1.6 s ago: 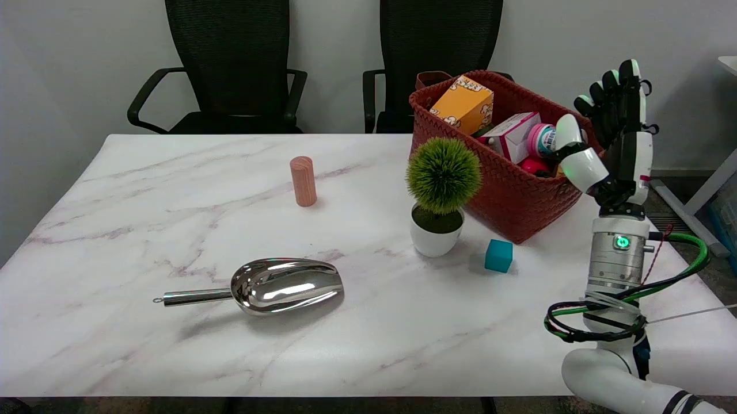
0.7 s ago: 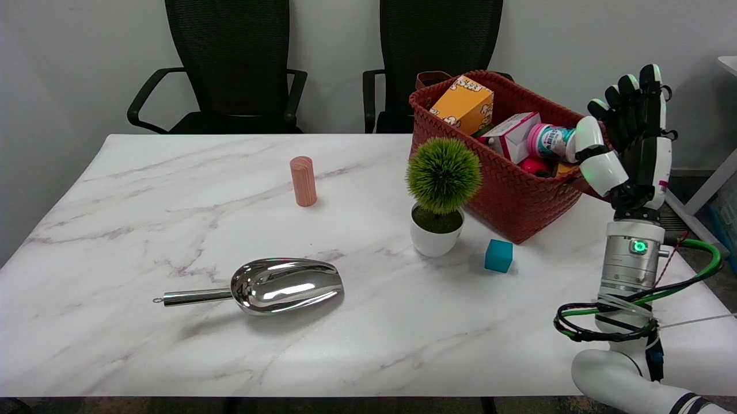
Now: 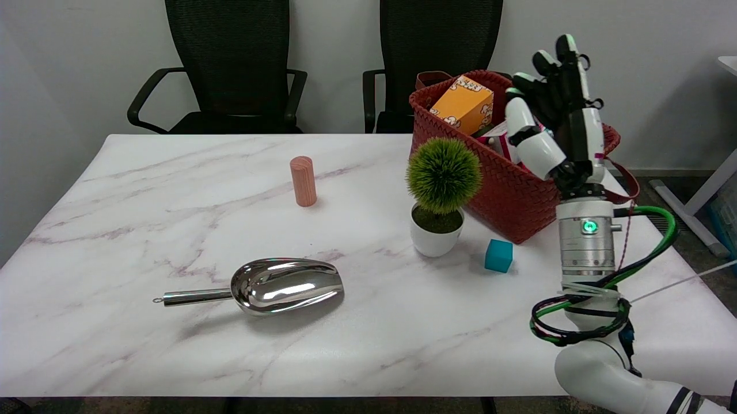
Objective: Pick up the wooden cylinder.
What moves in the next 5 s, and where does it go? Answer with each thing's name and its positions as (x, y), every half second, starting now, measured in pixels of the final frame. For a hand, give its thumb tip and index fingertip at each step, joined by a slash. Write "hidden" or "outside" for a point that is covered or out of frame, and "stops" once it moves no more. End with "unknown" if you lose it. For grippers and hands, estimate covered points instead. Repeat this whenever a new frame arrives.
five-fingered robot hand: (515, 101)/(567, 37) (452, 98)/(501, 20) (388, 95)/(436, 2) (339, 123)/(373, 12) (294, 155)/(314, 26) (282, 191)/(298, 59) (288, 204)/(297, 83) (284, 209)/(301, 96) (280, 199)/(308, 101) (277, 185)/(315, 103) (283, 160)/(325, 100)

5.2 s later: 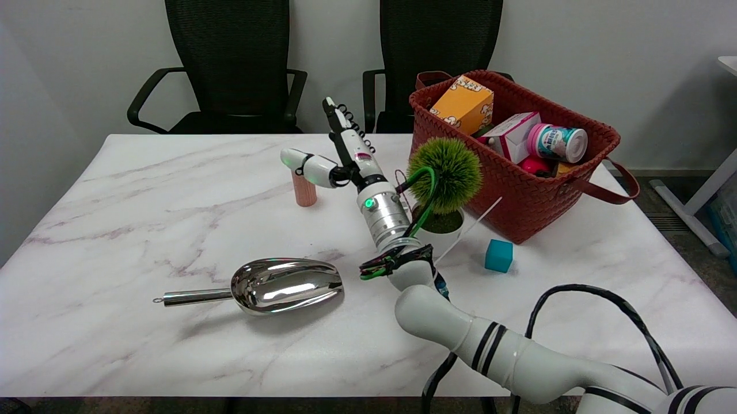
five-fingered robot hand: (282, 154)/(326, 99) (275, 148)/(319, 106) (266, 154)/(310, 116) (260, 158)/(307, 120) (264, 155)/(313, 120) (274, 149)/(319, 121) (282, 144)/(324, 122) (280, 151)/(323, 126) (276, 159)/(321, 130) (272, 167)/(320, 135) (272, 171)/(320, 140)

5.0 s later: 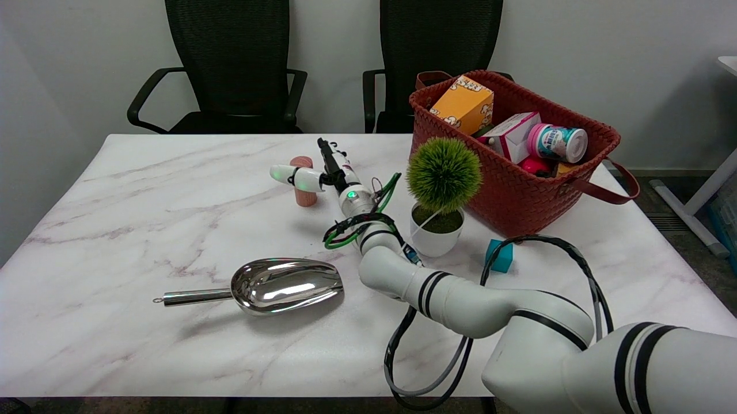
five-fingered robot hand: (272, 171)/(320, 140) (277, 175)/(321, 146) (282, 180)/(323, 150) (281, 183)/(322, 151) (276, 181)/(312, 152) (275, 179)/(298, 162) (279, 177)/(295, 168) (284, 170)/(300, 166) (289, 157)/(298, 152) (288, 143)/(311, 134) (285, 130)/(329, 118)

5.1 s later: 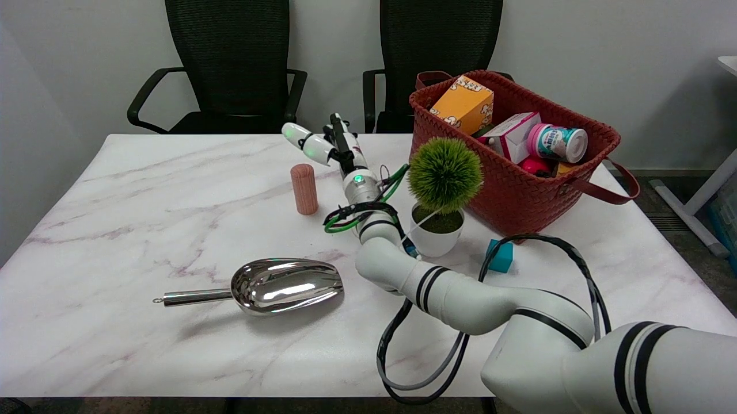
five-fingered robot hand: (284, 128)/(333, 115) (283, 117)/(332, 96) (280, 132)/(330, 95) (276, 145)/(325, 98) (271, 155)/(320, 108) (268, 167)/(318, 120) (266, 176)/(315, 130) (267, 184)/(314, 141) (270, 187)/(315, 150) (277, 189)/(317, 158) (286, 187)/(313, 168)

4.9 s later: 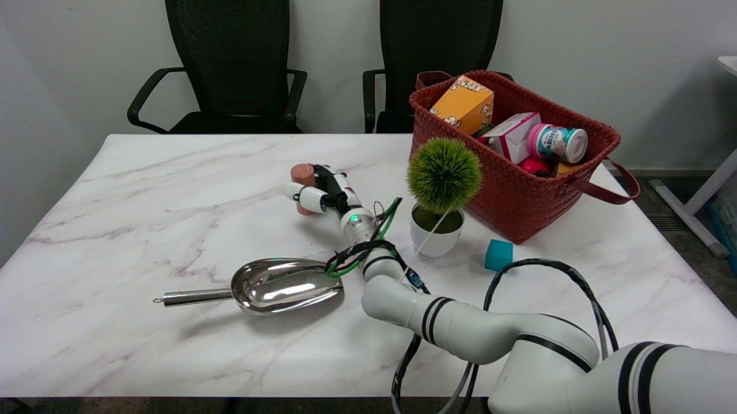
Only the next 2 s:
wooden cylinder: (304, 189) (303, 194) (301, 190) (299, 183) (299, 167)
five-fingered robot hand: (286, 187)/(313, 167) (286, 183)/(311, 174) (284, 177)/(311, 167) (283, 169)/(311, 159) (283, 151)/(310, 140)

